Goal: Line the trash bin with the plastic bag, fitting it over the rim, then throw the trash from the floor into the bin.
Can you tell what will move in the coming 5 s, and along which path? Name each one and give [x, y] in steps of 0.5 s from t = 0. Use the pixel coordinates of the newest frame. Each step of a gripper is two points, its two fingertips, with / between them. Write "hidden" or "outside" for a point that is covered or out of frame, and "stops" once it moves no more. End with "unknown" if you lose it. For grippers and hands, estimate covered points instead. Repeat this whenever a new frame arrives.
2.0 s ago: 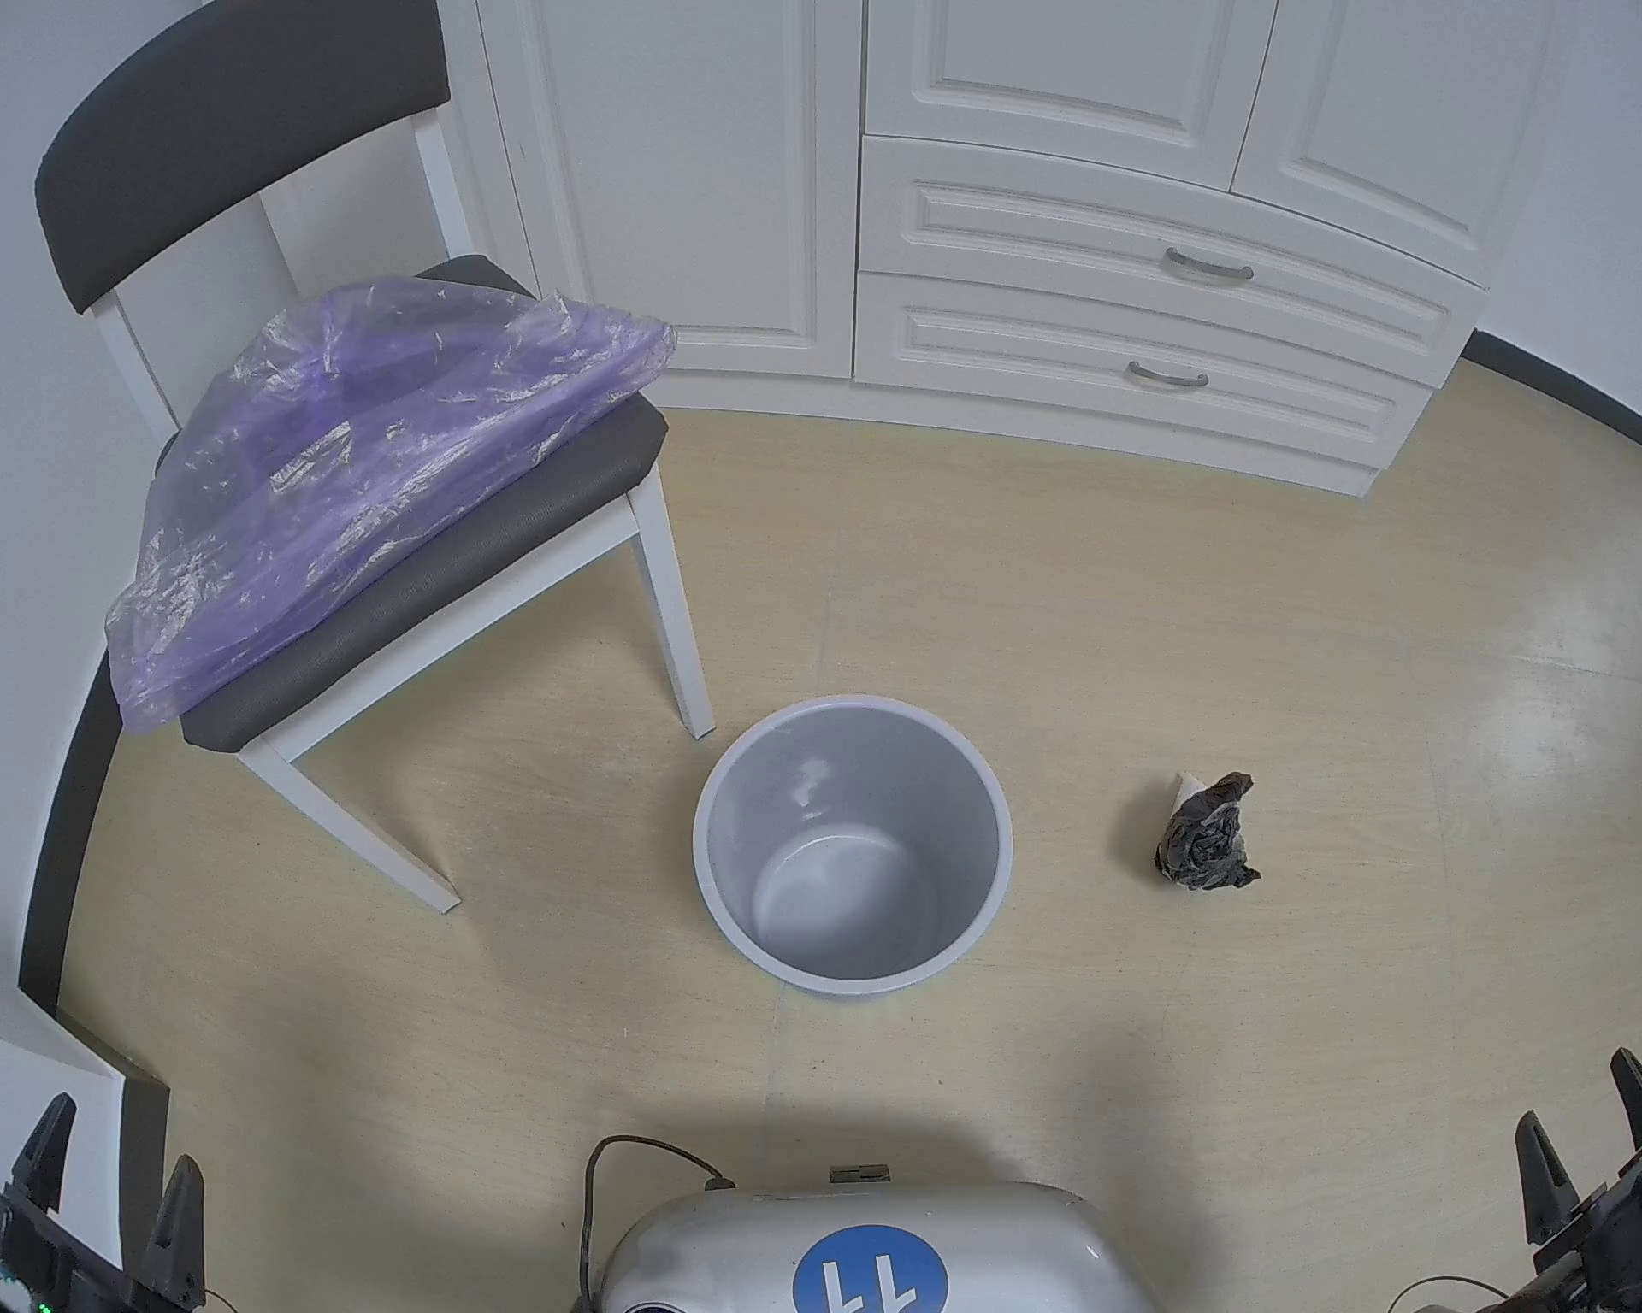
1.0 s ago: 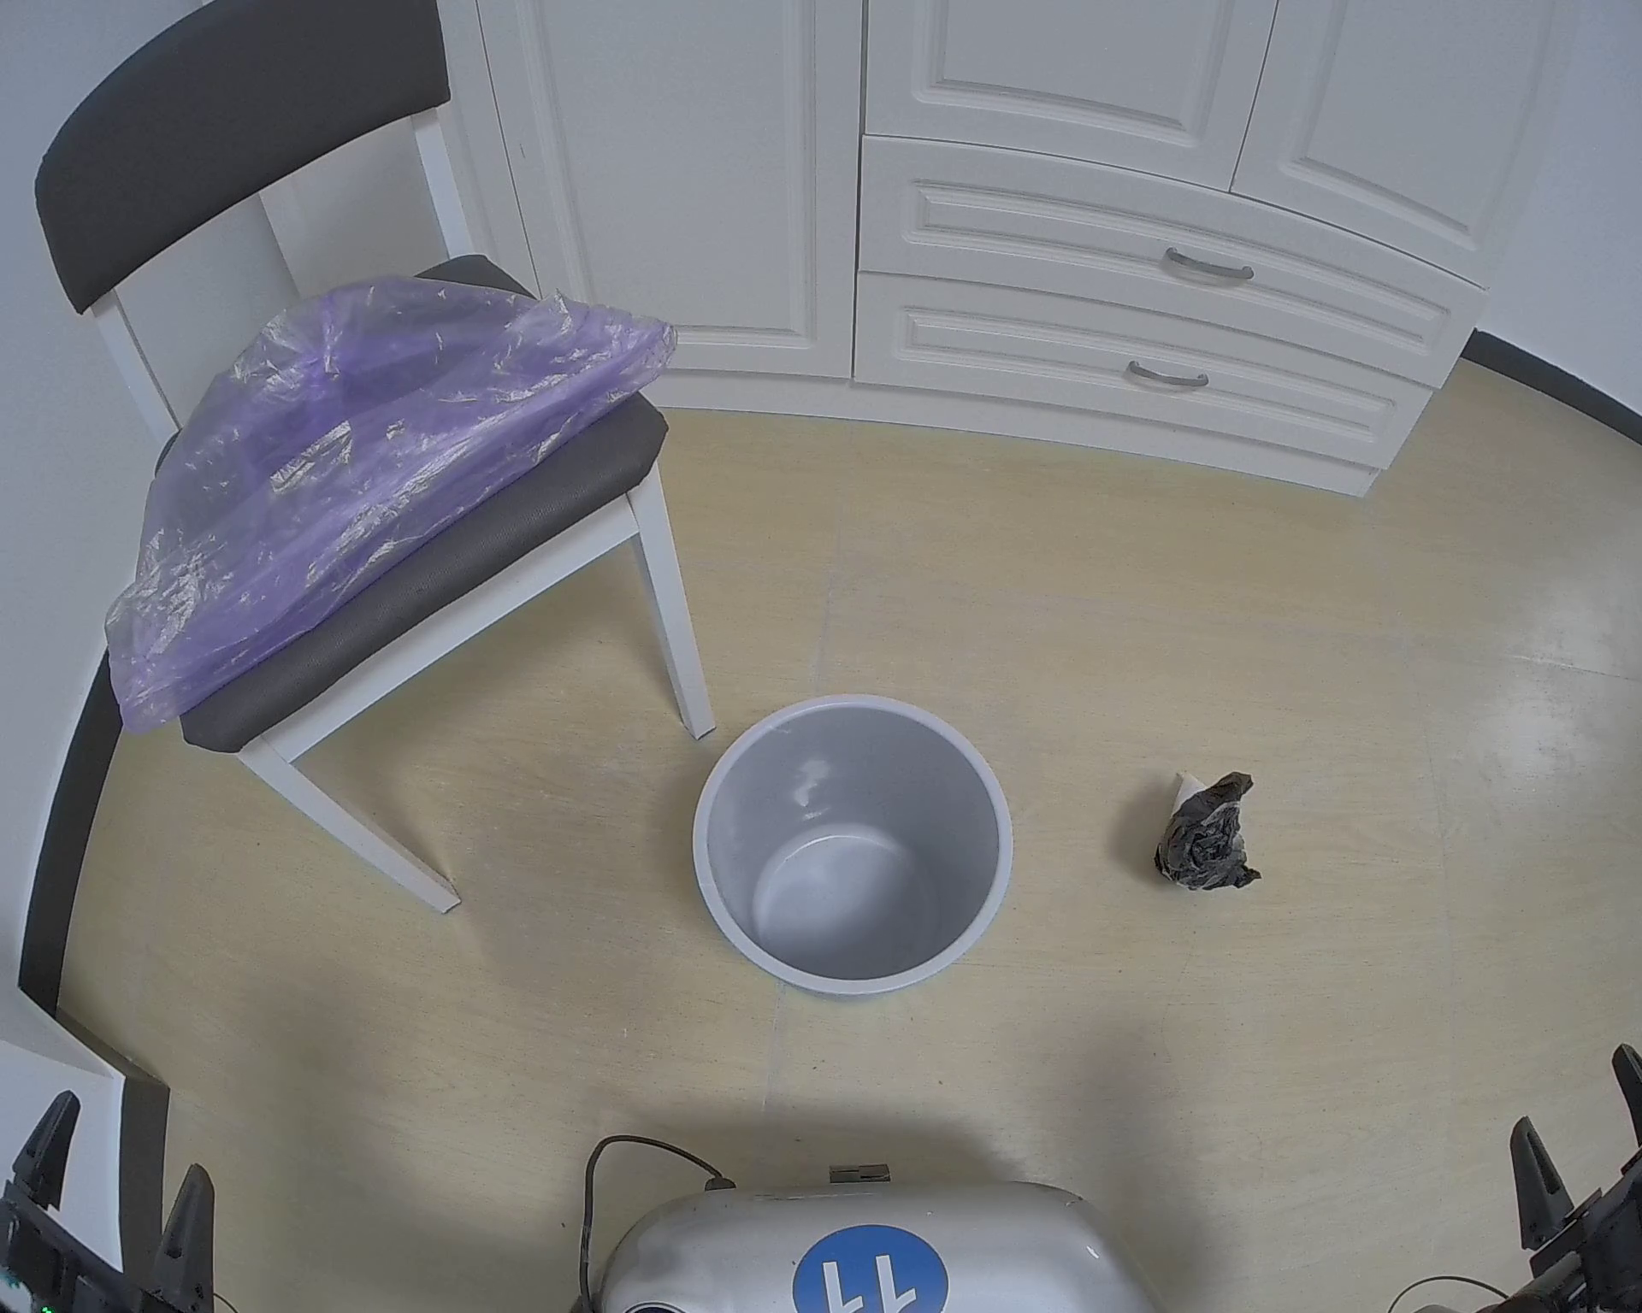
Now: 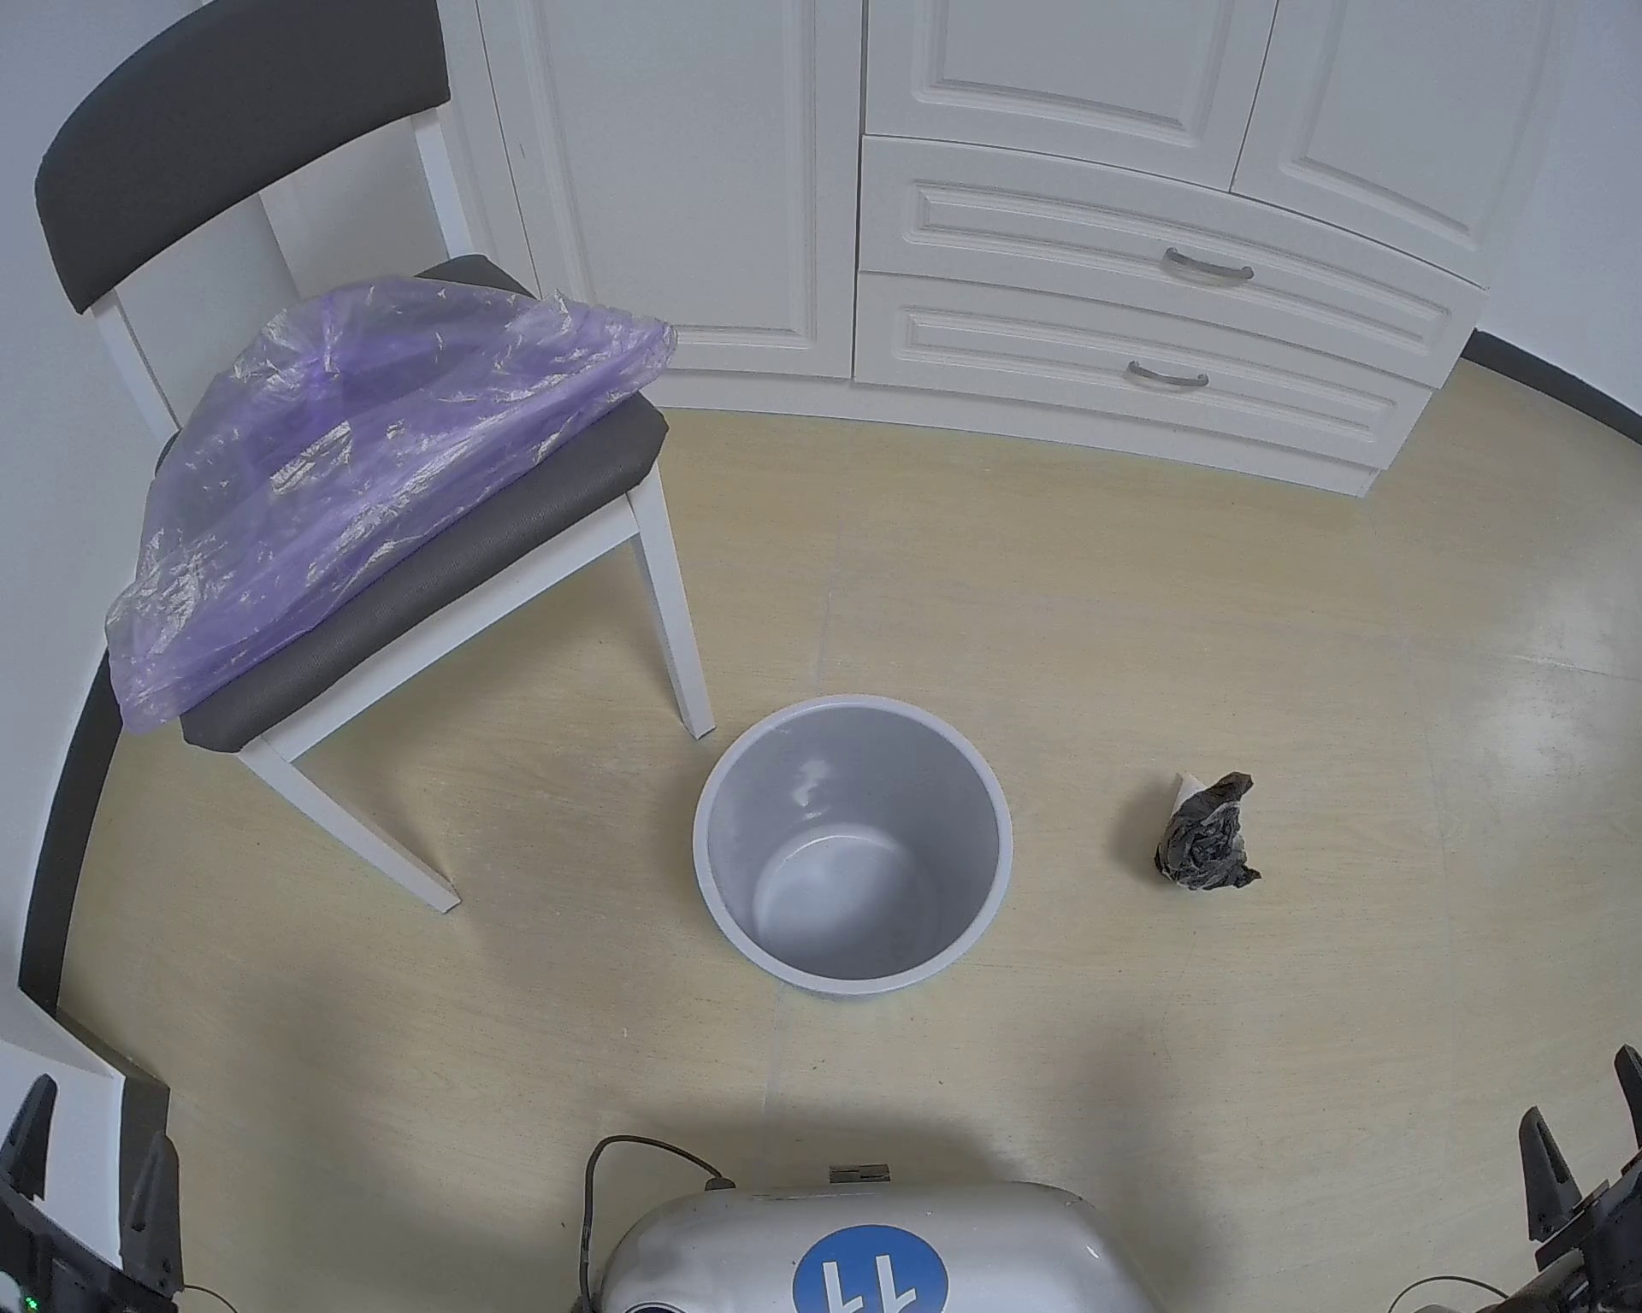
robot's left gripper: [53, 1084]/[163, 1136] [3, 1029]/[115, 1121] [21, 960]/[141, 1028] [21, 762]/[143, 837] [38, 674]/[136, 731] [48, 648]/[140, 694] [54, 650]/[148, 676] [46, 602]/[142, 606] [63, 643]/[162, 648] [67, 653]/[154, 633] [75, 725]/[156, 688]
robot's right gripper: [1532, 1114]/[1619, 1056] [1601, 1056]/outside outside [1576, 626]/[1640, 629] [1508, 618]/[1583, 629] [1484, 627]/[1561, 638] [1483, 625]/[1561, 636] [1488, 598]/[1565, 611] [1476, 597]/[1547, 614] [1462, 589]/[1529, 609] [1418, 610]/[1497, 630]

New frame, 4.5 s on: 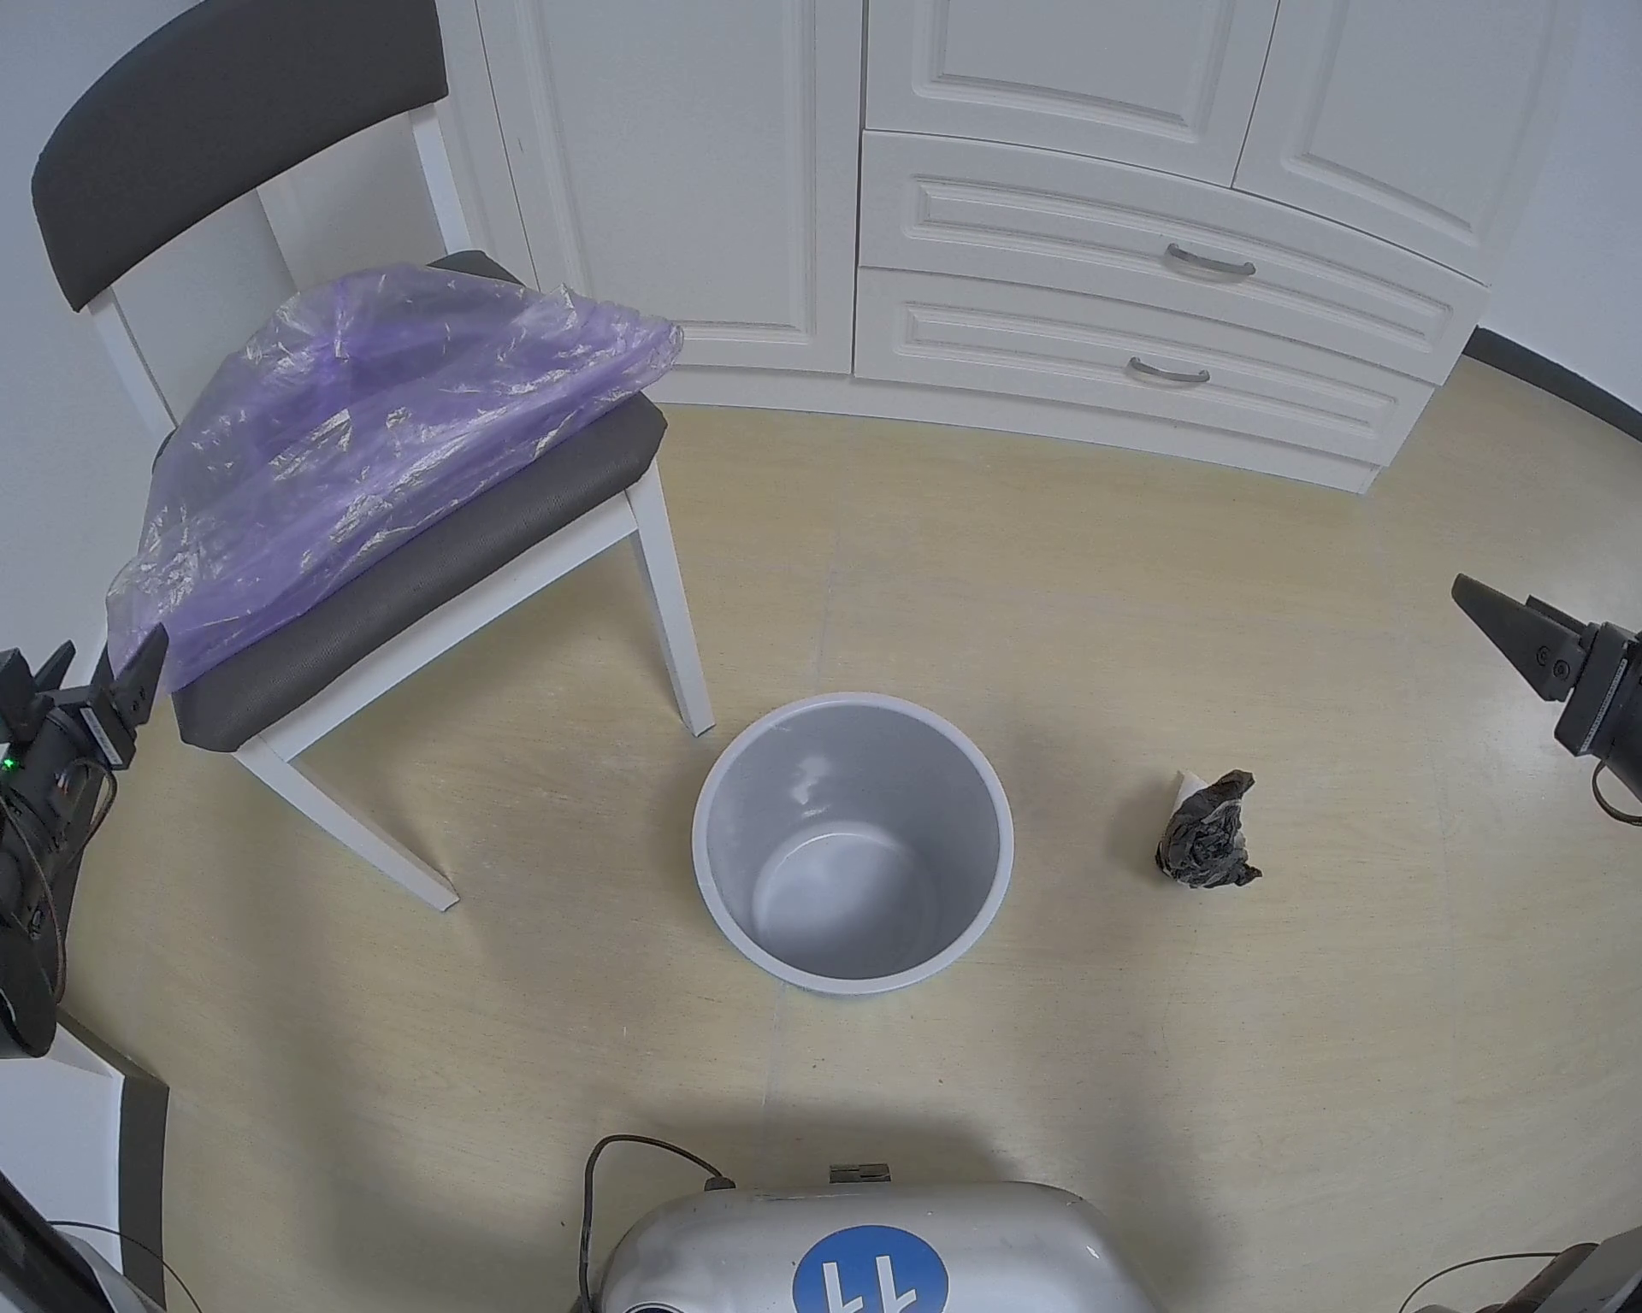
robot's left gripper: [67, 653]/[154, 633] [75, 725]/[156, 688] [59, 710]/[135, 668] [35, 715]/[104, 671] [62, 742]/[126, 704] [78, 752]/[142, 719] [80, 731]/[137, 681] [86, 711]/[146, 665] [90, 699]/[154, 659] [89, 673]/[151, 633] [111, 690]/[173, 652]
robot's right gripper: [1462, 589]/[1529, 609] [1418, 610]/[1497, 630] [1367, 640]/[1459, 656] [1346, 659]/[1443, 671] [1339, 672]/[1437, 681] [1338, 667]/[1437, 677] [1339, 668]/[1437, 677] [1340, 664]/[1439, 673] [1344, 659]/[1442, 669] [1338, 667]/[1436, 675] [1325, 683]/[1424, 688]

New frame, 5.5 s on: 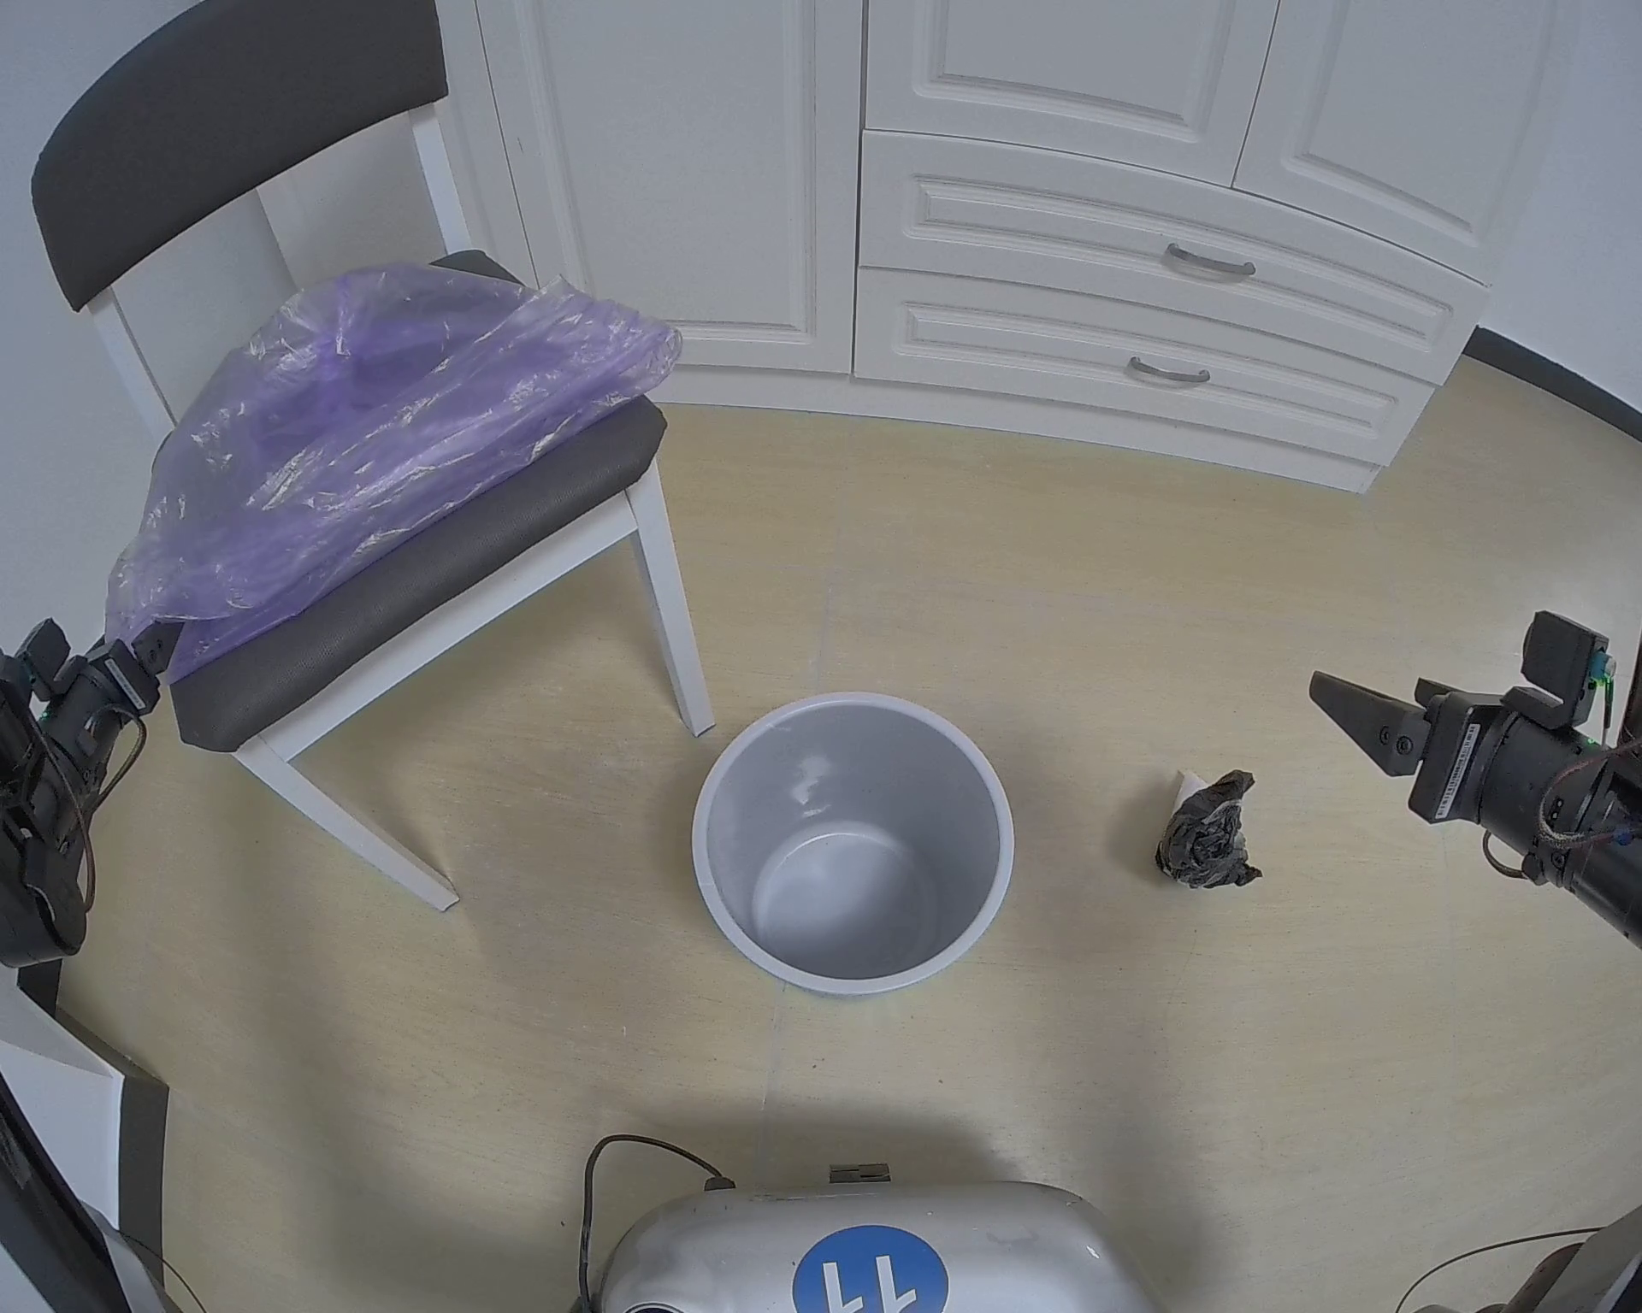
purple plastic bag: [364, 446] [370, 441] [384, 431] [430, 433] [474, 449] [501, 522] [497, 636] [540, 712] [554, 700] [552, 667] [528, 641]
robot's left gripper: [120, 628]/[180, 597] [146, 560]/[150, 558] [153, 443]/[157, 441] [254, 435]/[259, 435] [342, 435]/[348, 436] [362, 469]/[368, 473] [314, 433]/[319, 438] [405, 468]/[412, 472] [493, 468]/[502, 470] [459, 432]/[468, 434] [446, 399]/[454, 400]
robot's right gripper: [1320, 685]/[1420, 691] [1315, 682]/[1417, 689] [1194, 541]/[1331, 568] [1124, 587]/[1273, 593] [991, 749]/[1151, 717] [968, 793]/[1125, 755] [912, 847]/[1075, 798] [855, 953]/[1019, 882] [788, 1016]/[951, 945] [801, 911]/[963, 871] [796, 911]/[955, 875]

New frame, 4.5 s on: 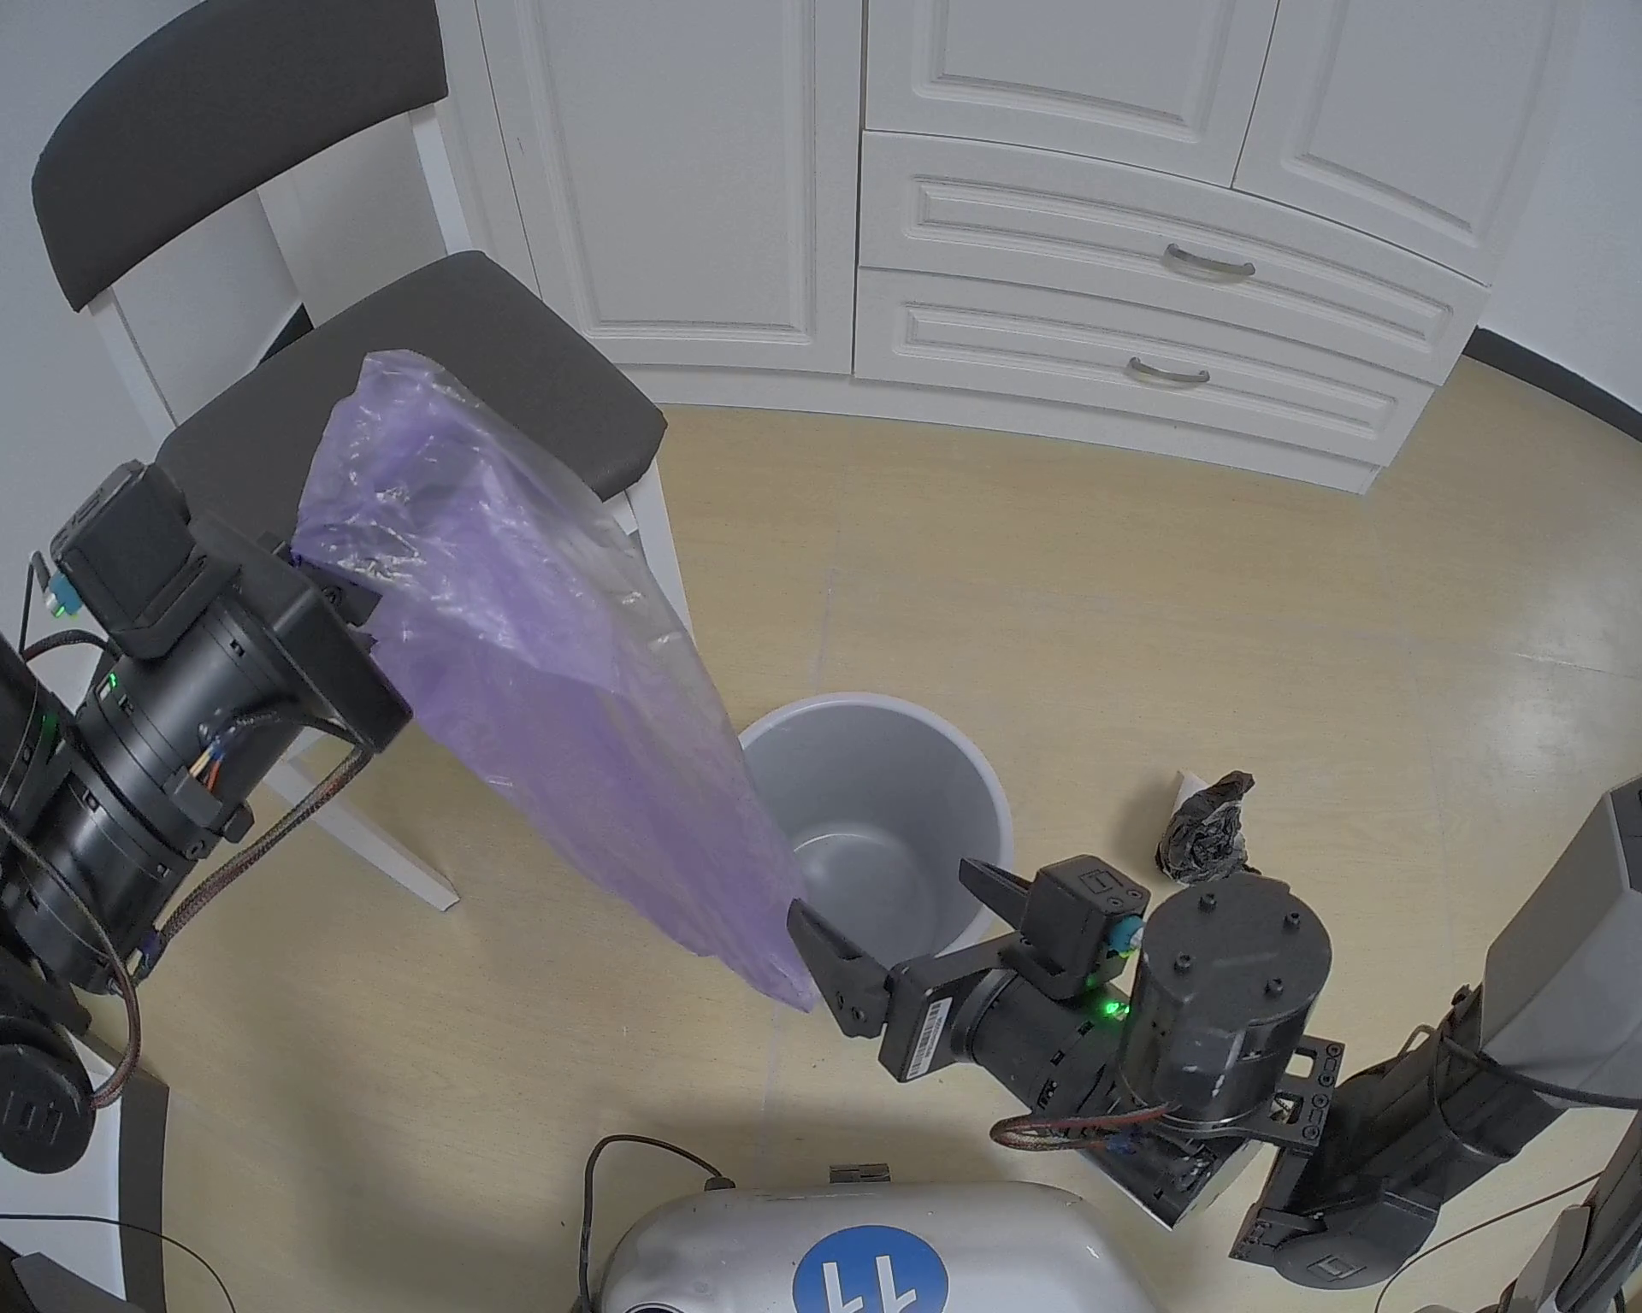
purple plastic bag: [552, 667] [528, 641] [521, 631] [534, 633] [520, 613] [468, 563] [431, 528] [434, 523] stops
robot's left gripper: [459, 432]/[468, 434] [446, 399]/[454, 400] [446, 379]/[455, 380] [482, 394]/[490, 396] [464, 356]/[472, 357] [389, 258]/[396, 256] [328, 211]/[333, 208] [336, 213]/[341, 210] [346, 218]/[351, 215] [358, 214]/[363, 211] [361, 213]/[367, 209]
robot's right gripper: [801, 911]/[963, 871] [796, 911]/[955, 875] [773, 936]/[926, 907] [744, 957]/[899, 926] [731, 913]/[884, 890] [715, 929]/[864, 911] [709, 931]/[855, 920] [702, 880]/[843, 889] [707, 841]/[847, 858] [717, 858]/[852, 874] [727, 865]/[860, 880]

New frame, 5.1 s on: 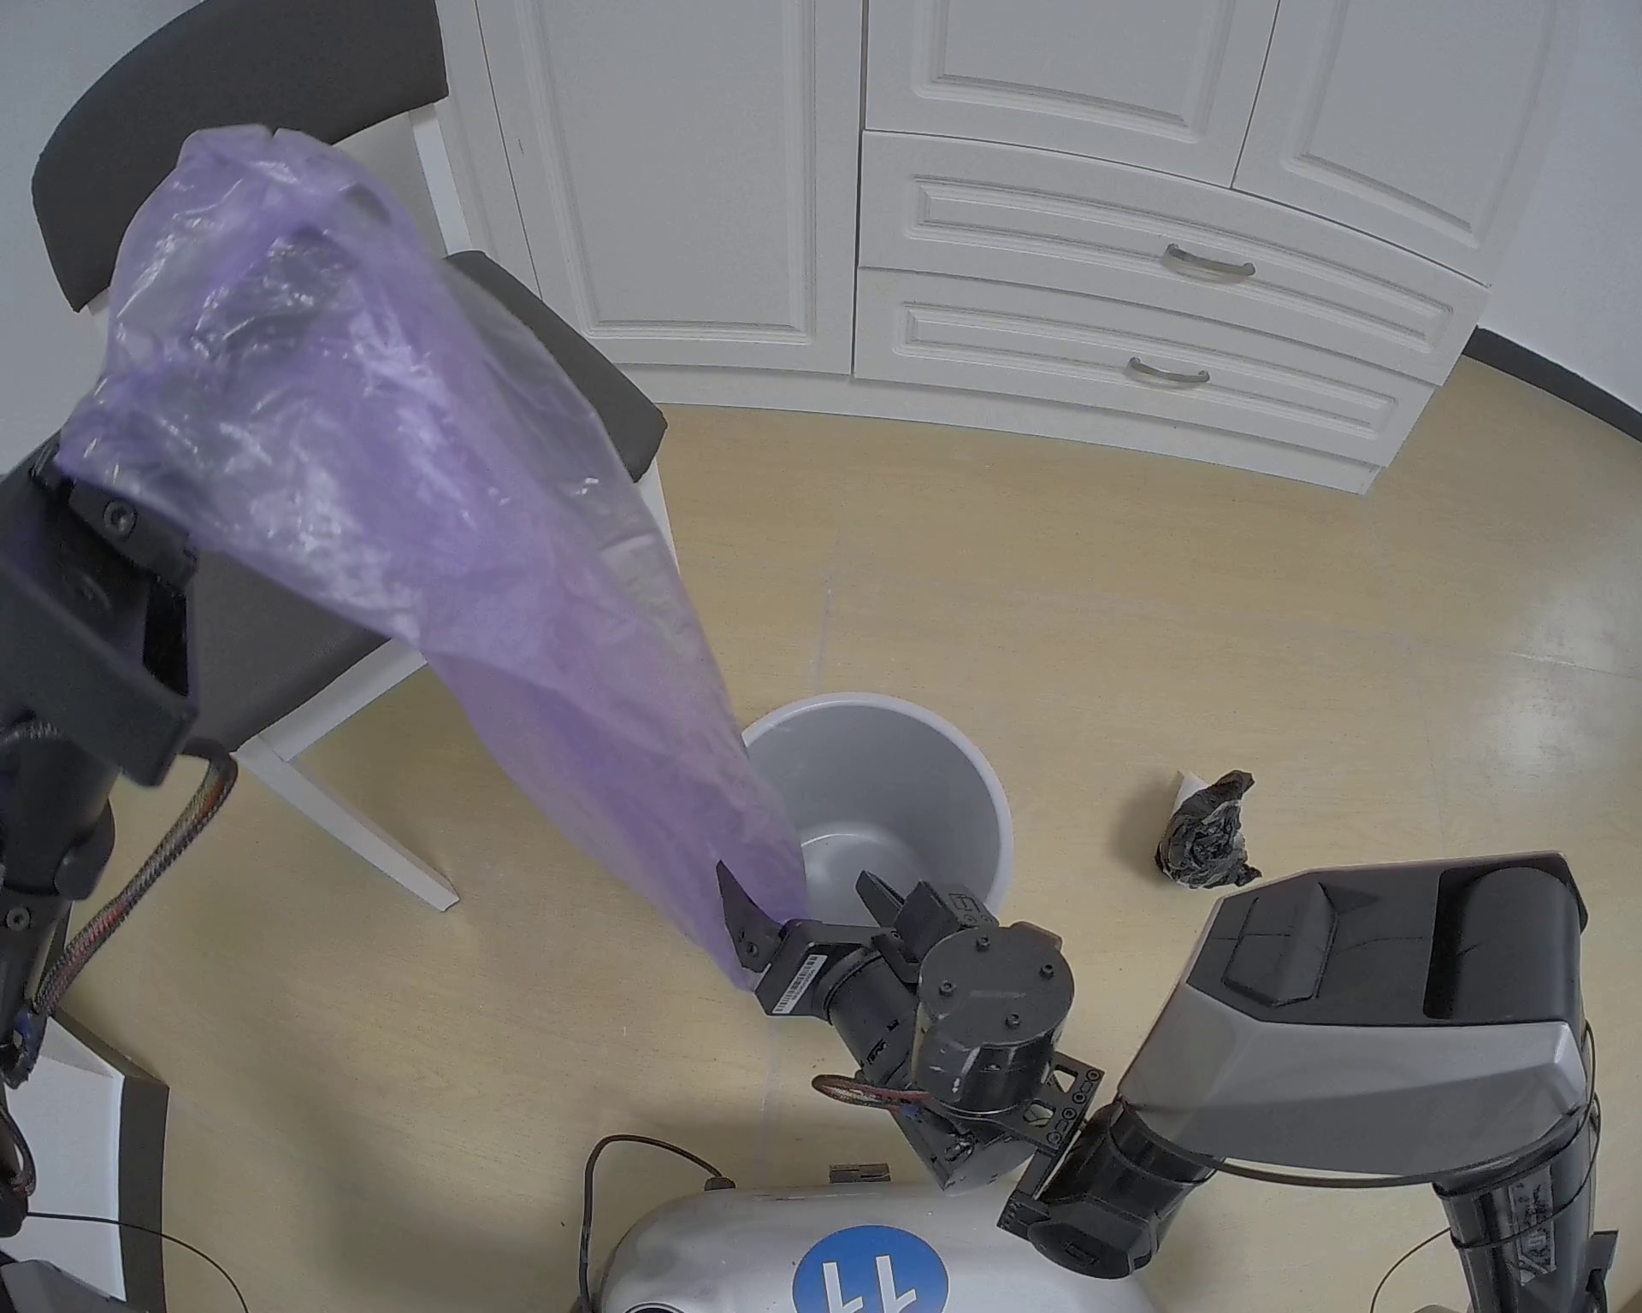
purple plastic bag: [444, 521] [510, 521] [652, 616] [767, 676] [839, 750] [854, 795] [853, 814] [852, 833] [859, 833] [862, 831] [878, 820]
robot's left gripper: [362, 211]/[368, 208] [416, 252]/[422, 249] [482, 387]/[490, 386] [551, 553]/[558, 555] [498, 670]/[505, 673] [480, 722]/[487, 726] [490, 759]/[497, 763] [491, 774]/[498, 778] [482, 778]/[489, 782] stops
robot's right gripper: [730, 864]/[862, 880] [823, 821]/[830, 822] [978, 672]/[985, 673] [1115, 627]/[1122, 628] [1215, 670]/[1222, 668] [1248, 776]/[1255, 771] [1259, 808]/[1266, 803] [1252, 856]/[1259, 850] [1277, 855]/[1283, 850] [1287, 859]/[1293, 854] [1296, 855]/[1303, 850]

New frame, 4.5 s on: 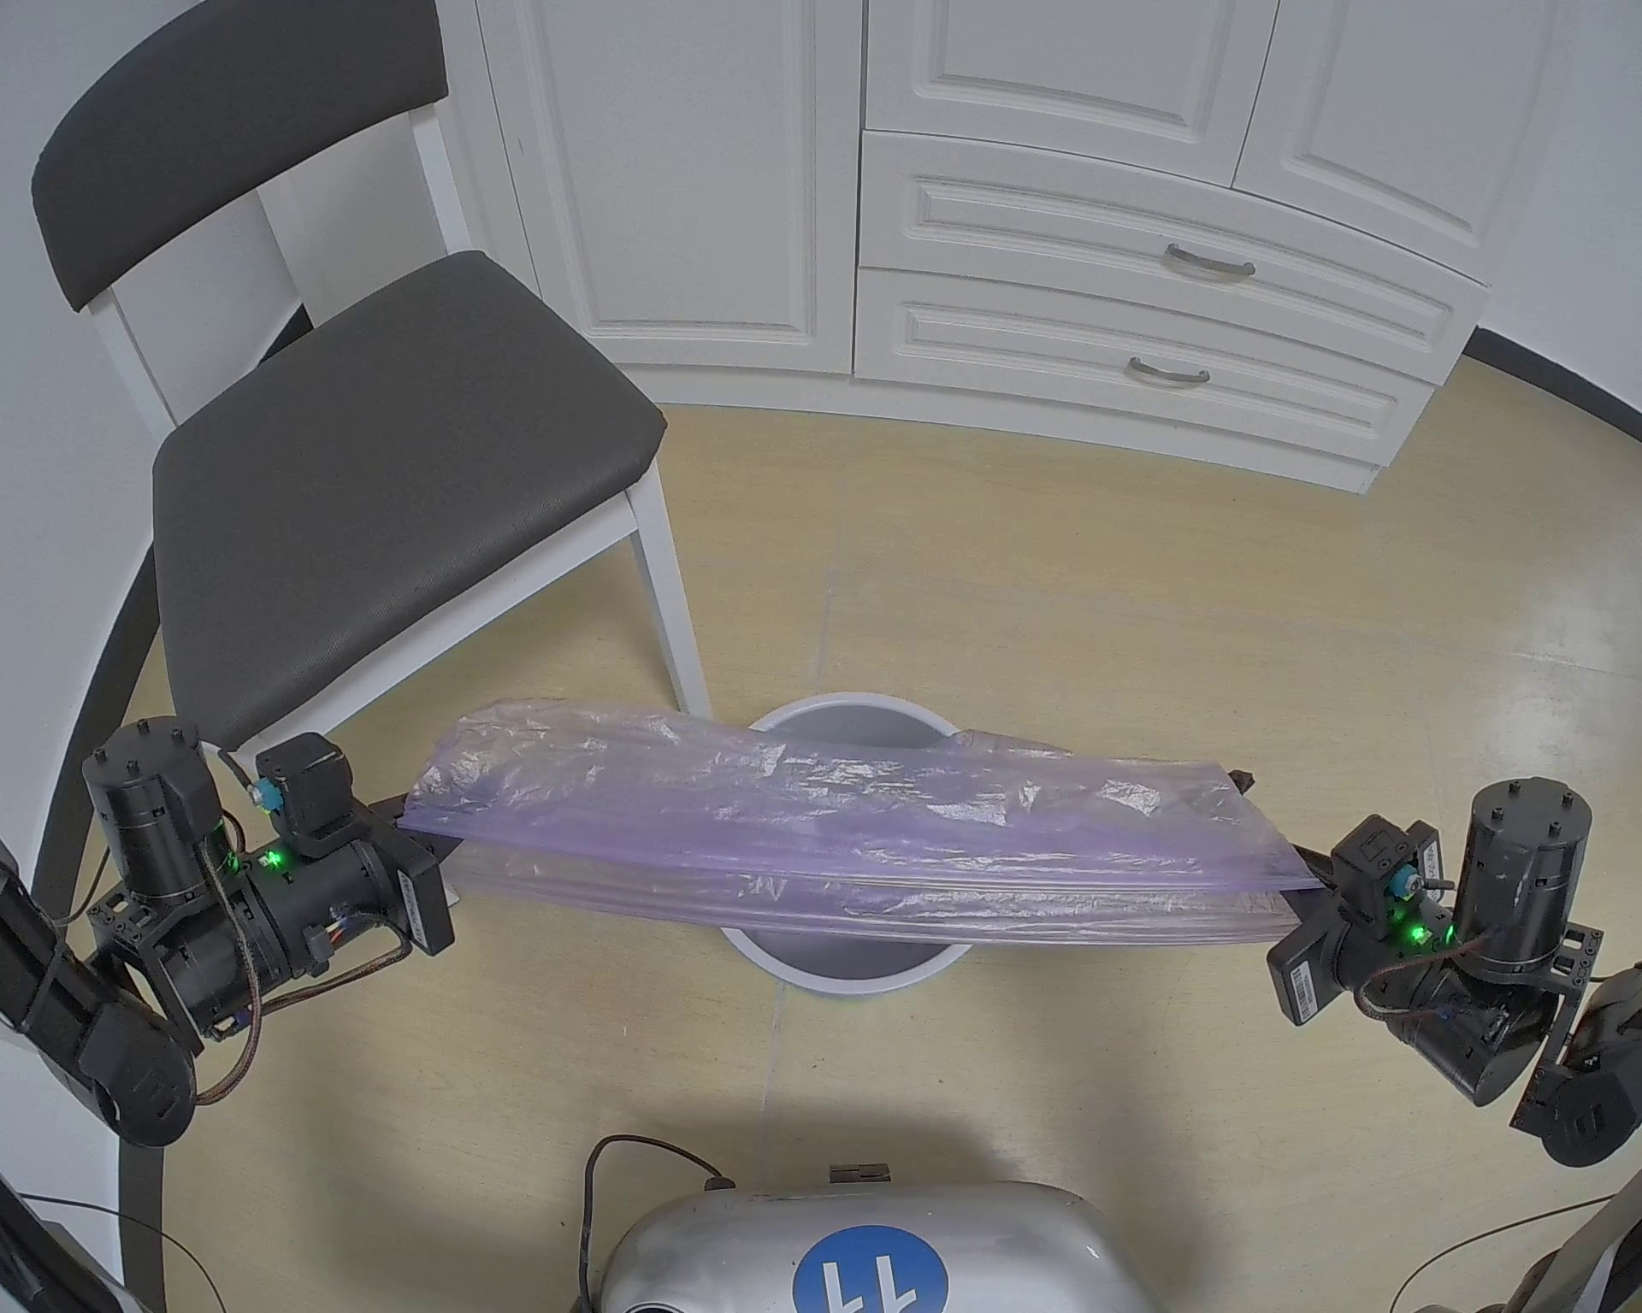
purple plastic bag: [862, 831] [878, 820] [895, 810] [908, 808] [919, 808] [931, 808] [883, 801] [863, 804] [852, 795] [842, 792] [859, 831]
robot's left gripper: [474, 781]/[480, 784] [472, 779]/[478, 782] [506, 719]/[513, 723] [621, 766]/[628, 770] [717, 746]/[725, 749] [786, 665]/[795, 669] [789, 656]/[798, 660] [782, 647]/[790, 651] [774, 623]/[782, 623] [775, 617]/[783, 616] [805, 679]/[813, 679]
robot's right gripper: [1287, 859]/[1293, 854] [1296, 855]/[1303, 850] [1303, 836]/[1310, 830] [1289, 832]/[1296, 826] [1240, 808]/[1247, 802] [1127, 814]/[1136, 808] [1001, 796]/[1009, 793] [998, 792]/[1007, 789] [1003, 754]/[1011, 753] [1010, 758]/[1018, 759] [1002, 788]/[1009, 789]

